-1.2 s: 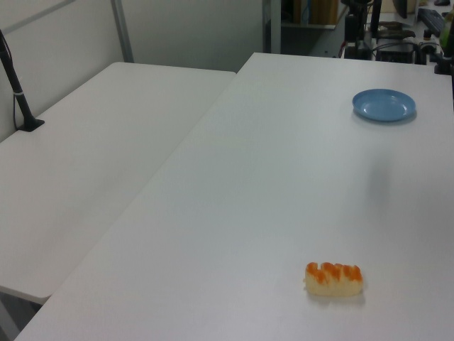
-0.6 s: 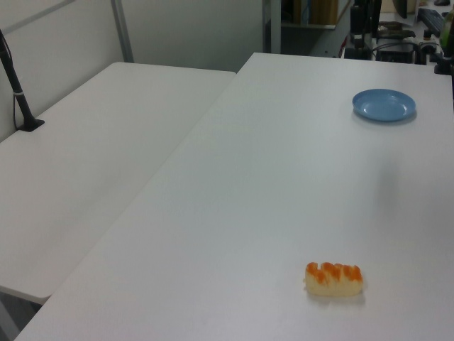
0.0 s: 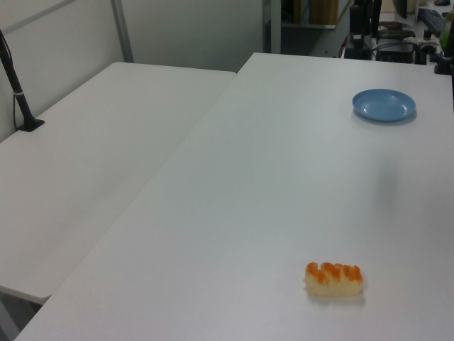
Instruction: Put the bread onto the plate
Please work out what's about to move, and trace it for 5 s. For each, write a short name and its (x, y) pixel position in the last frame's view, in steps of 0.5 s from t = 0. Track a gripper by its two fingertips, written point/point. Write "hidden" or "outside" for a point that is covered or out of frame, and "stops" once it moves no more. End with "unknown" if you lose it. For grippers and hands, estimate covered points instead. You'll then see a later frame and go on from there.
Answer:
orange-topped bread roll: (333, 280) (333, 280) (333, 280) (333, 280) (333, 280) (333, 280) (334, 280) (335, 283) (336, 288) (332, 282) (323, 229)
gripper: (365, 35)/(358, 48) (365, 35)/(358, 48) (363, 37)/(357, 49) (360, 39)/(353, 51) (342, 65)/(342, 77) (324, 143)/(331, 163) (326, 217)/(338, 246) (331, 257)/(346, 290) (338, 284)/(345, 304) (338, 287)/(341, 298) (327, 248)/(330, 257)

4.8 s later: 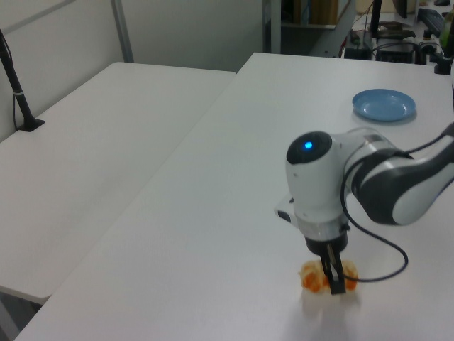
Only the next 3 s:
orange-topped bread roll: (329, 276) (314, 147) (338, 97) (369, 86) (377, 99) stops
gripper: (334, 279)/(336, 290) (318, 152)/(319, 159) (348, 89)/(348, 93) (373, 88)/(373, 92) (381, 100)/(382, 106) (382, 87)/(384, 100) (359, 43)/(352, 57)

